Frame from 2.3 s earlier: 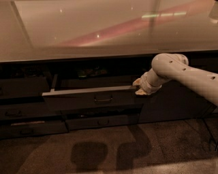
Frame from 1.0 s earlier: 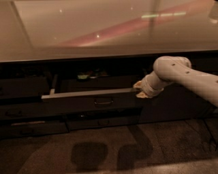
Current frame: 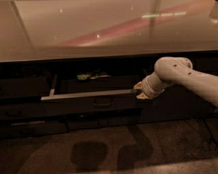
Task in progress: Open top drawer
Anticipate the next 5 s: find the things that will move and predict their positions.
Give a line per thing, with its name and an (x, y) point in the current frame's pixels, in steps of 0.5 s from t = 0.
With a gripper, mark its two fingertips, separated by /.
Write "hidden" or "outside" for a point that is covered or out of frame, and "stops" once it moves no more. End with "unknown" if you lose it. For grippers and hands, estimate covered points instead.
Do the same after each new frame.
robot gripper: (134, 88)/(137, 97) (134, 91)/(137, 99) (136, 92)/(138, 98) (139, 90)/(140, 93) (143, 82)/(144, 85) (145, 77)/(146, 81) (148, 80)/(149, 83) (147, 79)/(148, 82) (148, 79)/(149, 81) (147, 79)/(148, 81) (142, 79)/(144, 81)

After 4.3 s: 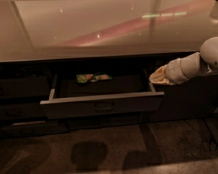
dark gray drawer: (102, 96) (102, 96) (102, 96) (102, 96) (102, 96) (102, 97) (102, 99) (102, 101) (103, 104) (103, 107) (104, 113)
green chip bag: (93, 77) (93, 77) (93, 77) (93, 77) (93, 77) (93, 78) (93, 79) (93, 81) (93, 84) (93, 87) (93, 93)
robot gripper: (149, 79)/(150, 81) (144, 79)/(145, 81) (131, 80)/(133, 82) (131, 80)/(133, 83) (133, 82)/(134, 85) (134, 89)/(136, 91) (134, 91)/(136, 94) (134, 91)/(137, 96) (135, 89)/(141, 103) (135, 87)/(145, 110) (138, 94)/(149, 120)

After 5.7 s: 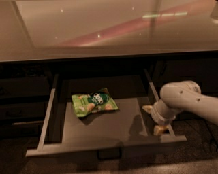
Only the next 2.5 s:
dark gray drawer: (105, 121) (106, 125) (107, 129) stops
green chip bag: (94, 103) (94, 110) (95, 116) stops
robot gripper: (142, 107)/(156, 136) (144, 111)/(159, 143) (145, 114)/(162, 151) (145, 108)/(162, 147) (147, 96)/(164, 137) (147, 88)/(165, 131)

